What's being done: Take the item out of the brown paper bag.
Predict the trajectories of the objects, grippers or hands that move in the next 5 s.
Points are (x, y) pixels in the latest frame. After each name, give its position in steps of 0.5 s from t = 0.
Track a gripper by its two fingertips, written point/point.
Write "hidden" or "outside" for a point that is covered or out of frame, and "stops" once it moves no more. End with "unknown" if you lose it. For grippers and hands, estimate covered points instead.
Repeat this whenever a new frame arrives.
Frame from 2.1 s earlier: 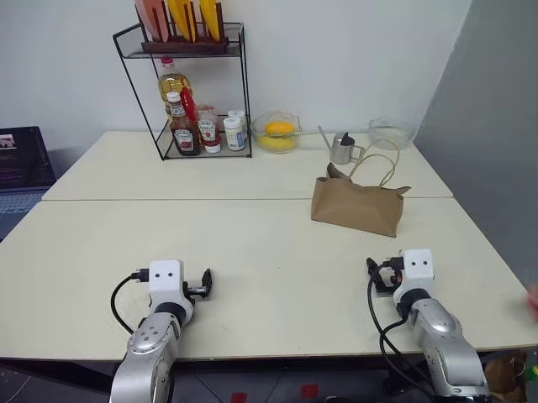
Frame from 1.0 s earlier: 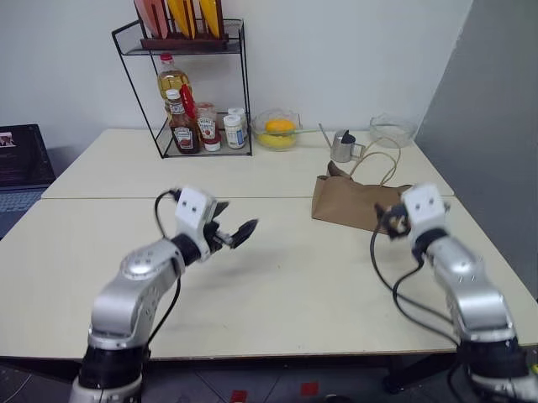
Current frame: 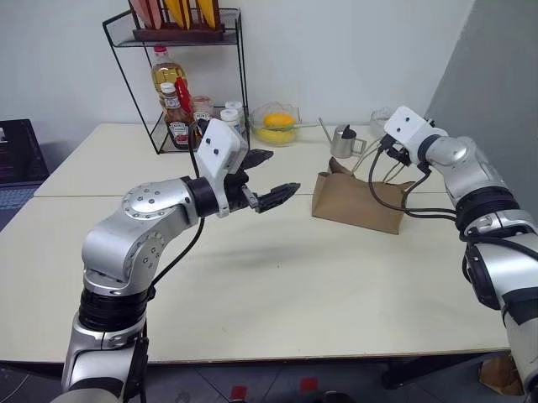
brown paper bag: (359, 200) (355, 193) (325, 173) (260, 187) (263, 213) (267, 218) (267, 218) (265, 221) (272, 226) (270, 229) (264, 222)
left gripper: (300, 185)/(273, 154) (291, 185)/(264, 155) (254, 203)/(225, 178) (226, 222)/(194, 198) (224, 225)/(193, 199) (216, 188)/(191, 170) (236, 170)/(222, 162) (282, 226)/(280, 221) (301, 283)/(298, 278) (296, 265)/(294, 260) (270, 199)/(268, 195)
right gripper: (383, 144)/(421, 127) (375, 136)/(381, 131) (316, 106)/(322, 101) (263, 119)/(271, 114) (252, 158)/(269, 144) (291, 195)/(310, 168) (324, 238)/(342, 209) (339, 263)/(358, 237) (349, 257)/(369, 234) (351, 254)/(371, 231) (352, 249)/(372, 226)

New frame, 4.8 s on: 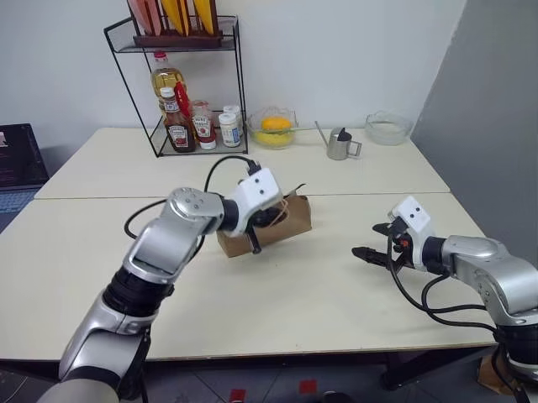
brown paper bag: (264, 222) (264, 221) (271, 227) (280, 243) (282, 251) stops
left gripper: (286, 216)/(284, 212) (247, 175)/(244, 171) (247, 205)/(245, 201) (264, 265)/(262, 260) (274, 261)/(272, 257) (283, 279)/(288, 254) (290, 323)/(304, 278) (299, 328)/(315, 292) (306, 317)/(313, 302) (307, 310)/(310, 306) (306, 303)/(308, 298)
right gripper: (352, 250)/(372, 227) (352, 247)/(372, 224) (351, 245)/(371, 223) (352, 247)/(372, 224) (358, 258)/(379, 235) (360, 278)/(379, 255) (355, 299)/(372, 276) (347, 310)/(365, 288) (323, 317)/(339, 299) (319, 315)/(331, 299) (339, 340)/(348, 317)

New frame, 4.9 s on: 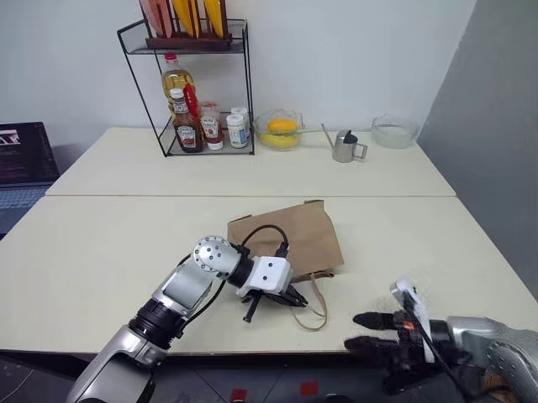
brown paper bag: (285, 250) (282, 249) (277, 250) (281, 251) (286, 249) (282, 240) (277, 230) (276, 224) (275, 217) stops
orange soda bottle: hidden hidden hidden hidden hidden (279, 243) (277, 241) (275, 237) (272, 231) stops
left gripper: (305, 306)/(308, 302) (310, 287)/(311, 283) (312, 284)/(313, 280) (314, 277)/(314, 272) (312, 252)/(312, 248) (292, 191)/(291, 188) (282, 159)/(281, 155) (287, 157)/(285, 153) (289, 152)/(287, 149) stops
right gripper: (344, 343)/(352, 318) (320, 328)/(332, 310) (298, 320)/(314, 299) (306, 309)/(312, 300) (315, 305)/(317, 301) (322, 299)/(324, 295) (319, 274)/(326, 260) (310, 237)/(324, 208) (281, 228)/(295, 200) (275, 224)/(287, 196) (276, 219)/(285, 187)

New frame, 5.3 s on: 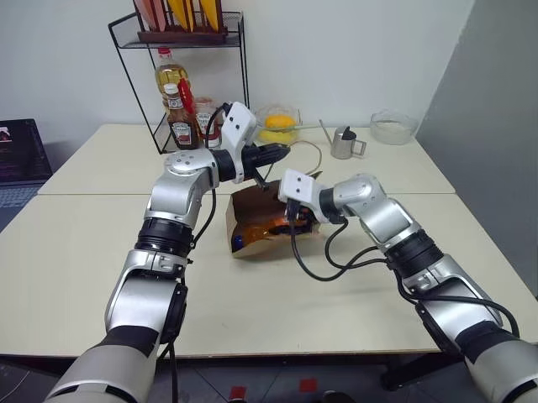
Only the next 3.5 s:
brown paper bag: (274, 215) (279, 225) (281, 227) (282, 226) (276, 234) (277, 232) (269, 229) (268, 228)
orange soda bottle: (271, 231) (278, 239) (285, 235) (293, 218) (323, 180) (414, 207) (397, 243) (399, 245)
left gripper: (290, 150)/(288, 147) (291, 151)/(289, 148) (290, 153)/(288, 149) (287, 156)/(285, 153) (276, 165)/(275, 161) (275, 161)/(274, 158) (278, 160)/(276, 157) (265, 163)/(254, 152)
right gripper: (268, 232)/(277, 206) (281, 252)/(277, 221) (289, 250)/(282, 220) (294, 234)/(295, 202) (309, 201)/(326, 162) (407, 225)/(428, 200) (391, 260)/(409, 232) (376, 232)/(397, 204)

